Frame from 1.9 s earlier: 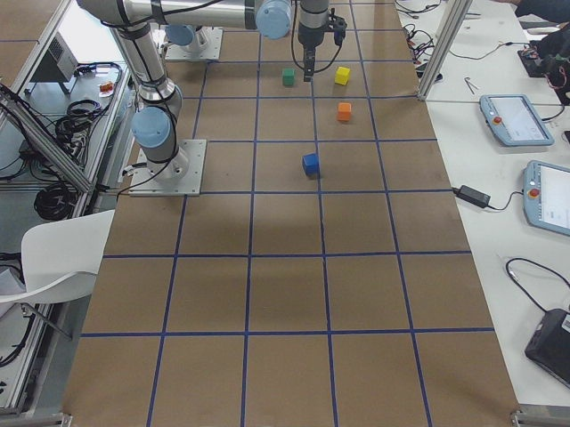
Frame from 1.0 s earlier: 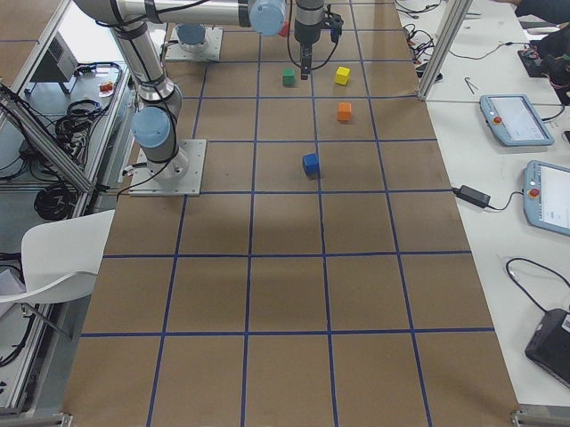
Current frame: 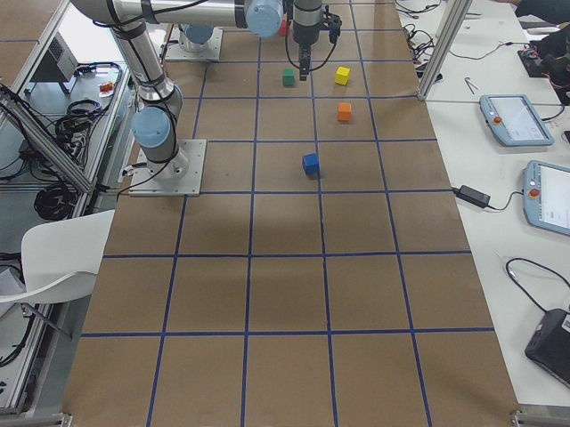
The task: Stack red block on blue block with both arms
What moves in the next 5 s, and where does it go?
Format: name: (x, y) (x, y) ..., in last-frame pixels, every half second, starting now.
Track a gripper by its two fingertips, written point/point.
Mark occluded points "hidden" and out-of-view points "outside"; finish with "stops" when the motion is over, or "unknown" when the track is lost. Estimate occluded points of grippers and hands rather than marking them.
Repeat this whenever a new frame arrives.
red block: (283, 28) (283, 28) hidden hidden hidden hidden (307, 71) (311, 83) (315, 93) stops
robot's left gripper: (282, 15)/(287, 25) (279, 20)/(284, 31) (277, 25)/(281, 34) (280, 27)/(283, 34) (290, 30)/(291, 36) (300, 46)/(298, 52) (301, 71)/(299, 78) (304, 83)/(302, 90) (311, 87)/(308, 95) (324, 59)/(323, 71) outside/(332, 3)
robot's right gripper: (303, 60)/(303, 80) (303, 60)/(303, 80) (303, 60)/(303, 80) (302, 61)/(302, 80) (303, 60)/(304, 80) (305, 63)/(305, 82) (305, 65)/(304, 85) (303, 70)/(302, 90) (300, 81)/(299, 99) (306, 86)/(304, 104) (322, 81)/(319, 99)

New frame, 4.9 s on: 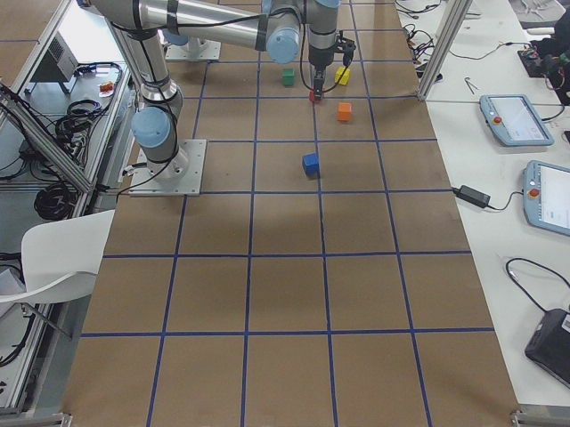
red block: (315, 93) (315, 93) (315, 93) (315, 94) (316, 94) (316, 95) (317, 95) (320, 96) (318, 117) (317, 141) (316, 154)
robot's left gripper: (333, 2)/(333, 13) outside outside outside outside outside outside outside outside stops
robot's right gripper: (319, 83)/(317, 101) (328, 76)/(322, 92) (326, 78)/(318, 93) (325, 79)/(316, 92) (320, 84)/(312, 97) (315, 89)/(309, 98) (317, 86)/(313, 93) (317, 96)/(314, 104) (312, 124)/(313, 135) (311, 144)/(314, 155) (311, 147)/(314, 158)

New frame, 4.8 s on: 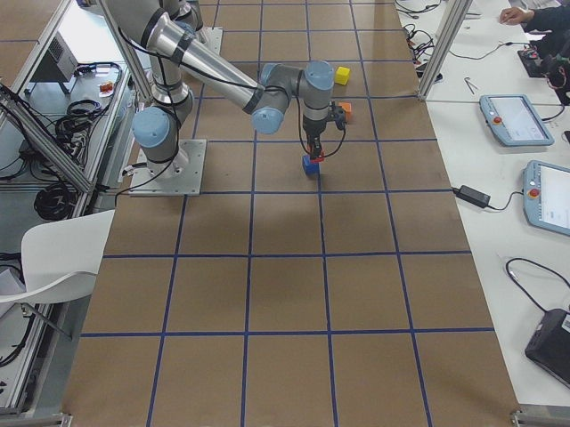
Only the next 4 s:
robot's right gripper: (311, 147)/(314, 158) (312, 145)/(315, 156) (312, 146)/(315, 157) (311, 148)/(313, 159) (309, 145)/(313, 162) (307, 134)/(312, 153) (300, 98)/(300, 118) (295, 74)/(294, 93) (291, 64)/(289, 82)

